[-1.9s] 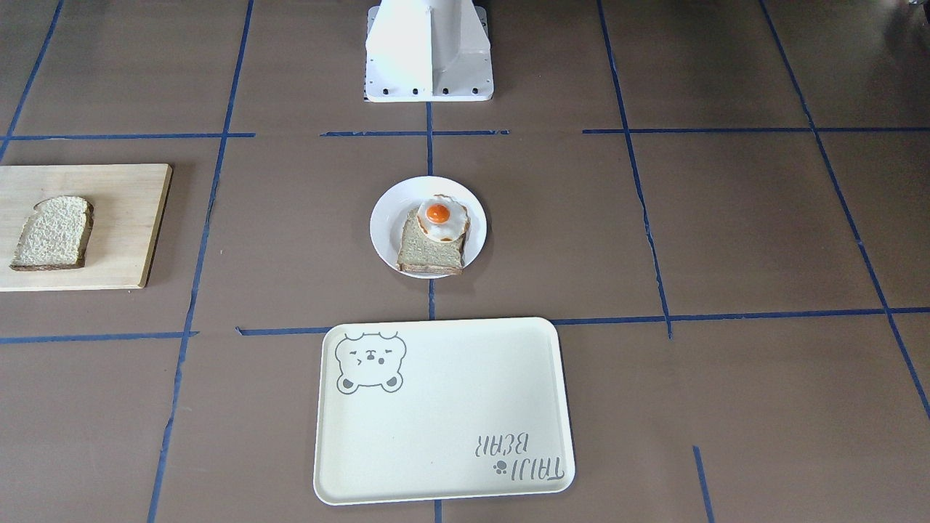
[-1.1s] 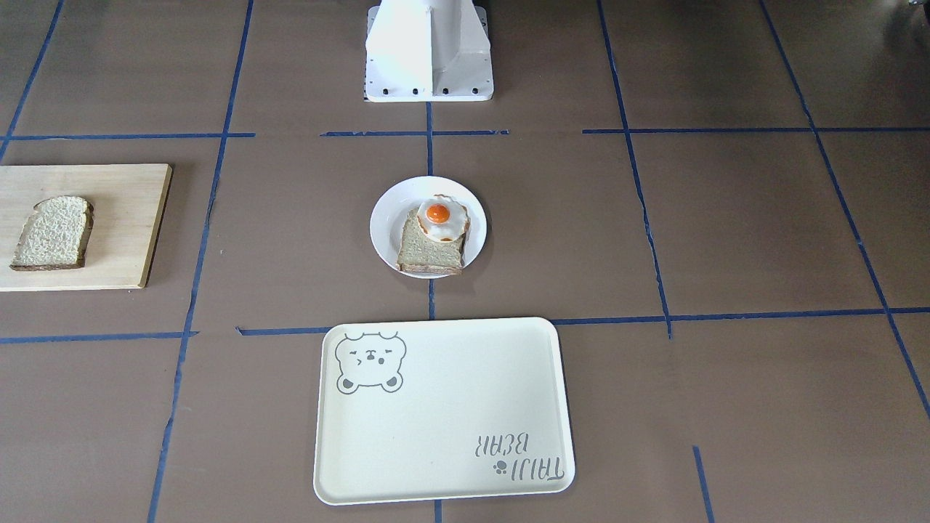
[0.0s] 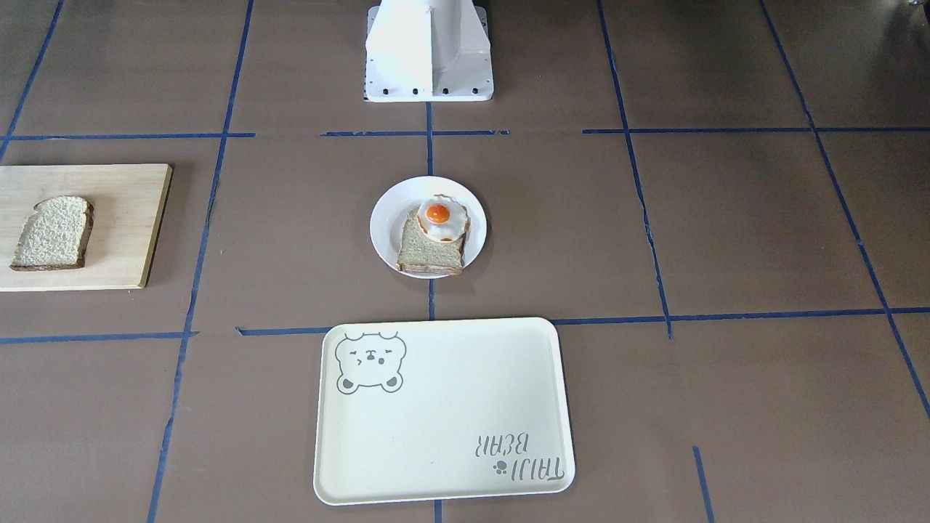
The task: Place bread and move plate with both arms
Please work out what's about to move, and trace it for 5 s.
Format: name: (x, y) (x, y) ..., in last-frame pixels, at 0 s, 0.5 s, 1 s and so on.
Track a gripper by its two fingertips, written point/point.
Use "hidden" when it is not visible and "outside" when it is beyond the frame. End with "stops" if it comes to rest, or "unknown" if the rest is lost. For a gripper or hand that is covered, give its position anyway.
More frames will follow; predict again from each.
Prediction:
bread slice: (54, 234) (54, 234) (54, 234) (53, 234) (51, 234) (49, 234) (51, 234) (64, 235) (171, 227) (277, 218) (362, 213)
robot's left gripper: outside/(913, 195) (874, 222)/(827, 217) (805, 225)/(763, 222) (767, 225)/(726, 222) (759, 224)/(718, 221) (759, 224)/(718, 221) (756, 224)/(716, 221) (752, 224)/(711, 221) (748, 223)/(707, 220) stops
robot's right gripper: outside outside (11, 223)/outside (54, 233)/(9, 230) (50, 236)/(10, 233) (44, 237)/(17, 235) (32, 238)/(28, 237) (34, 237)/(31, 237) (46, 234)/(44, 234) (147, 234)/(145, 234) (350, 208)/(348, 209)

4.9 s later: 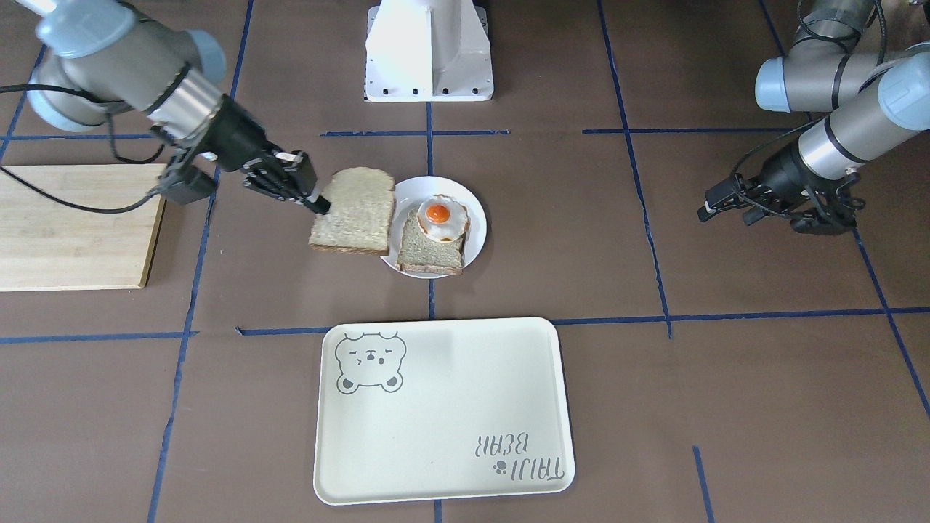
bread slice: (355, 212) (383, 215) (412, 218) (434, 221) (434, 221) (434, 221) (434, 221) (434, 221) (433, 221) (431, 221) (424, 221)
robot's left gripper: (742, 222)/(701, 218) (742, 222)/(701, 219) (740, 222)/(700, 219) (712, 225)/(671, 222) (639, 222)/(599, 216) (571, 218)/(539, 208) (526, 214)/(510, 209) (498, 219)/(488, 216) (479, 220)/(468, 217) (472, 217)/(461, 215) (464, 215)/(460, 214)
robot's right gripper: (300, 216)/(299, 216) (404, 207)/(403, 207) (410, 220)/(408, 220) (413, 223)/(386, 227) (341, 242)/(295, 241) (241, 227)/(179, 227) (181, 215)/(113, 221) (173, 215)/(105, 221) (167, 216)/(100, 221) stops

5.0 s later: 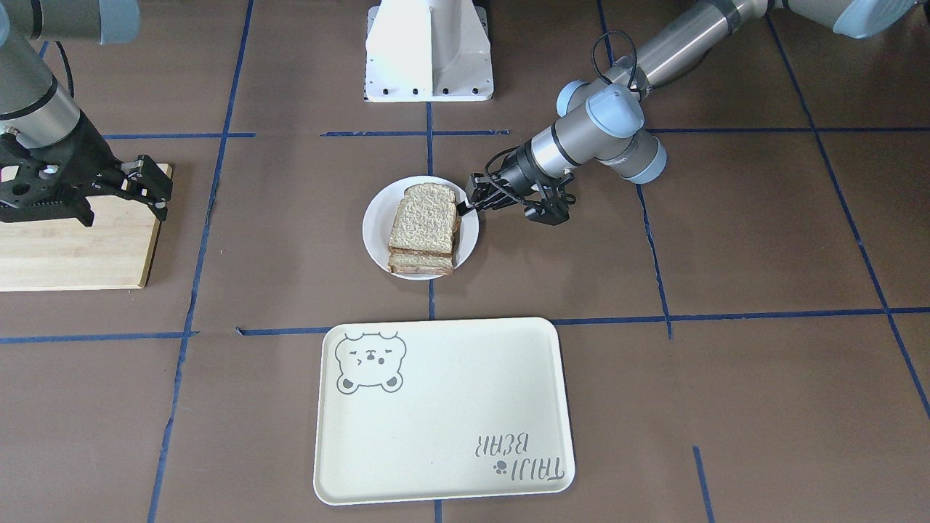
bread slice: (424, 221) (427, 255) (430, 290) (435, 331) (449, 388) (452, 394) (455, 399) stops
white round plate: (420, 228) (422, 260) (423, 292) (429, 331) (449, 389) (452, 395) (455, 401) stops
bread slice: (423, 243) (429, 278) (435, 314) (445, 355) (462, 411) (464, 418) (466, 426) stops
robot's left gripper: (464, 215)/(460, 214) (451, 216)/(450, 216) (458, 239)/(457, 239) (460, 287)/(460, 287) (468, 342)/(468, 343) (471, 360)/(470, 361) (521, 348)/(510, 360) (651, 336)/(628, 354) (831, 323)/(803, 330) outside outside
robot's right gripper: (163, 215)/(95, 220) (152, 219)/(84, 222) (94, 218)/(23, 221) outside outside outside outside outside outside outside outside

